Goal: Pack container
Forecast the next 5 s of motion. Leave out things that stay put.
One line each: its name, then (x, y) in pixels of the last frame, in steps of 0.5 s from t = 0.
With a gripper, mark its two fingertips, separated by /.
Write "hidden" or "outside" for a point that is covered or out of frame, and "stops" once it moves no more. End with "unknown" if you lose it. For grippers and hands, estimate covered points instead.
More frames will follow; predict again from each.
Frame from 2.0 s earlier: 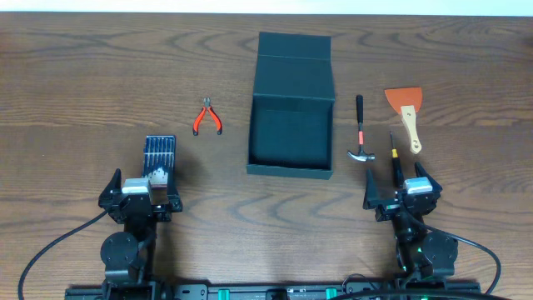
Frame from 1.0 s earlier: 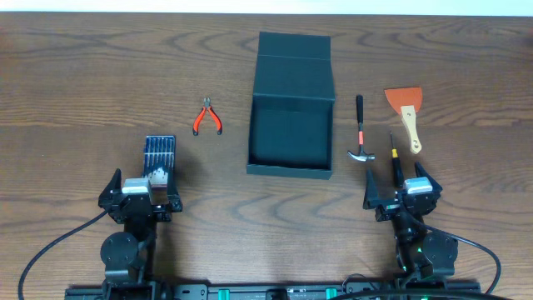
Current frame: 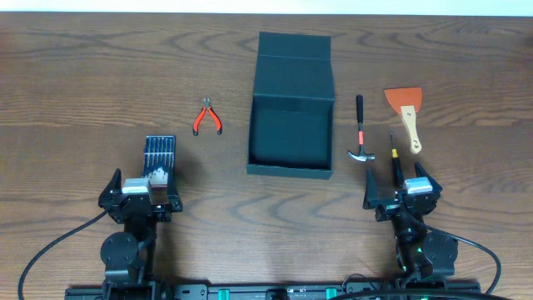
right gripper: (369, 169)/(417, 163) (369, 169)/(417, 163) (369, 169)/(417, 163) (375, 164)/(423, 159) (385, 154)/(433, 152) (385, 120)/(434, 119) (387, 116)/(434, 113) (387, 132)/(430, 127) (385, 150)/(426, 146) (383, 167)/(423, 164) (384, 169)/(422, 166)

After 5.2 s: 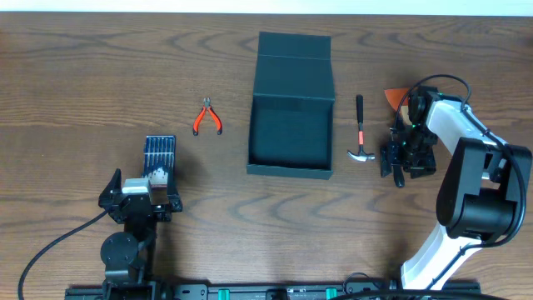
black and yellow screwdriver: (396, 161) (396, 161) (396, 161) (399, 161) (399, 156) (399, 151) (386, 112) (338, 87) (284, 105) (286, 112) (295, 120)
right gripper: (385, 170)/(421, 167) (384, 172)/(421, 169) (389, 172)/(415, 170) (396, 168)/(405, 167) (396, 162)/(404, 162) (396, 157)/(404, 157) (383, 118)/(391, 117) (337, 95)/(345, 92) (286, 112)/(293, 106) (288, 119)/(295, 114) (294, 126)/(301, 122)

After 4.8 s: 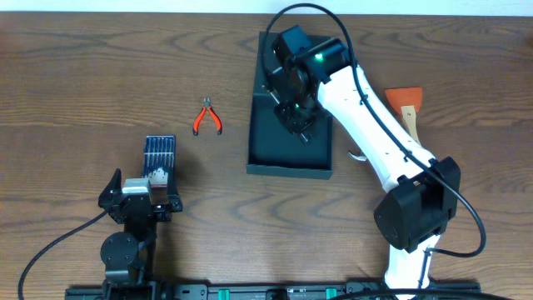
black and yellow screwdriver: (288, 117) (302, 124) (307, 132) (310, 142) (312, 147) (315, 147) (327, 145) (334, 145) stops
dark box with hinged lid: (291, 107) (291, 107) (292, 107) (292, 110) (292, 111) (292, 111) (307, 110) stops
right gripper: (289, 123)/(296, 118) (301, 130)/(308, 127) (304, 137)/(312, 136) (306, 148)/(314, 146) (305, 152)/(320, 151) (301, 148)/(331, 148) (321, 142)/(352, 139) (305, 138)/(341, 128) (337, 125)/(376, 121) (369, 112)/(411, 114) (364, 143)/(401, 144)

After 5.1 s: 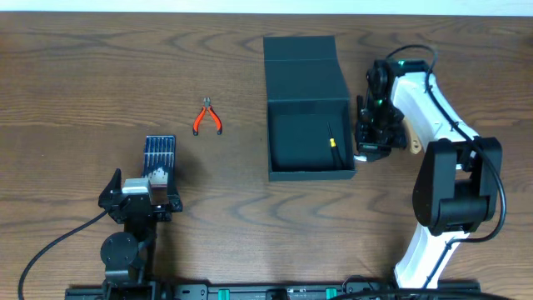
black and yellow screwdriver: (334, 146) (331, 146) (325, 147) stops
right gripper: (361, 151)/(397, 152) (345, 154)/(380, 150) (344, 155)/(380, 153) (345, 153)/(382, 153) (348, 148)/(386, 149) (354, 148)/(393, 149) (356, 149)/(394, 150) (352, 151)/(389, 153) (347, 154)/(384, 156) (346, 153)/(381, 156) (347, 152)/(379, 154)

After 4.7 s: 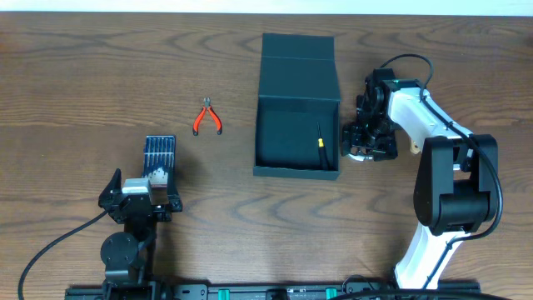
small claw hammer: (361, 130) (361, 130) (362, 130) (363, 130) (363, 130) (364, 122) (367, 105) (369, 86) (357, 79) (322, 89) (298, 105)
right gripper: (346, 152)/(381, 154) (348, 152)/(378, 154) (349, 152)/(376, 153) (357, 150)/(369, 151) (359, 150)/(367, 151) (359, 143)/(367, 143) (362, 126)/(370, 127) (365, 109)/(373, 110) (358, 104)/(365, 104) (329, 113)/(336, 110) (311, 127)/(317, 122)

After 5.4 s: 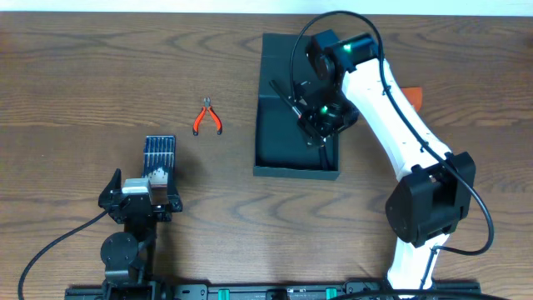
small claw hammer: (297, 112) (295, 127) (294, 130) (294, 132) (294, 136) (292, 143) stops
left gripper: (117, 170)/(171, 170) (117, 170)/(171, 170) (117, 170)/(171, 170) (117, 170)/(171, 170) (117, 170)/(171, 170) (117, 170)/(171, 170) (117, 170)/(171, 170) (117, 170)/(171, 170) (117, 170)/(171, 170) (120, 169)/(173, 170) (130, 167)/(180, 169)
right gripper: (311, 133)/(316, 128) (308, 148)/(314, 143) (308, 151)/(313, 146) (307, 152)/(313, 147) (306, 155)/(315, 148) (306, 154)/(326, 141) (318, 130)/(347, 119) (330, 106)/(368, 97) (361, 94)/(404, 90) (396, 90)/(441, 92) (396, 90)/(441, 92)

